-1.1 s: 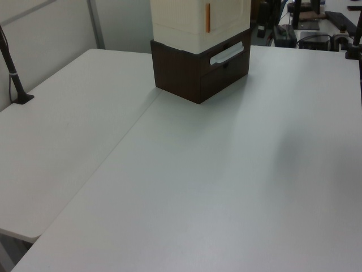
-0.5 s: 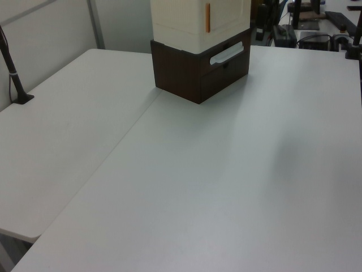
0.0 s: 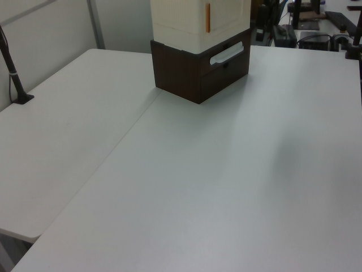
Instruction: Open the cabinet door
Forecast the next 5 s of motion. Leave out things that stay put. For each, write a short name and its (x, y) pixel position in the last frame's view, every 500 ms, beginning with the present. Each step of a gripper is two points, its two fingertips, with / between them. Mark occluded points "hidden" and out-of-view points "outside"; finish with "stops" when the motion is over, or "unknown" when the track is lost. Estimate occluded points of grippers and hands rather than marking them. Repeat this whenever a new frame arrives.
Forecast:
gripper: (267, 32)/(259, 41) (267, 32)/(259, 41) (266, 26)/(258, 36) (254, 13)/(245, 22) (231, 4)/(225, 8) (215, 3)/(208, 6) (211, 5)/(204, 7) (211, 4)/(203, 7) (207, 4)/(205, 4) (207, 4)/(206, 4) (212, 5)/(210, 6)

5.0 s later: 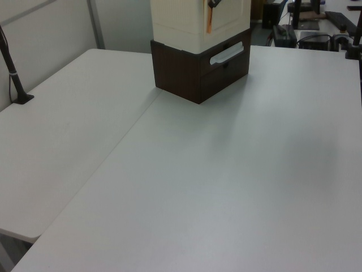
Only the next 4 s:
cream cabinet door with orange handle: (226, 10) (229, 11) (233, 11) (241, 12) (256, 11) (266, 10) stops
gripper: (212, 5)/(210, 6) (217, 8)/(215, 8) (227, 8)/(225, 9) (245, 7)/(241, 9) outside/(273, 5) outside outside outside (281, 14)/(273, 20)

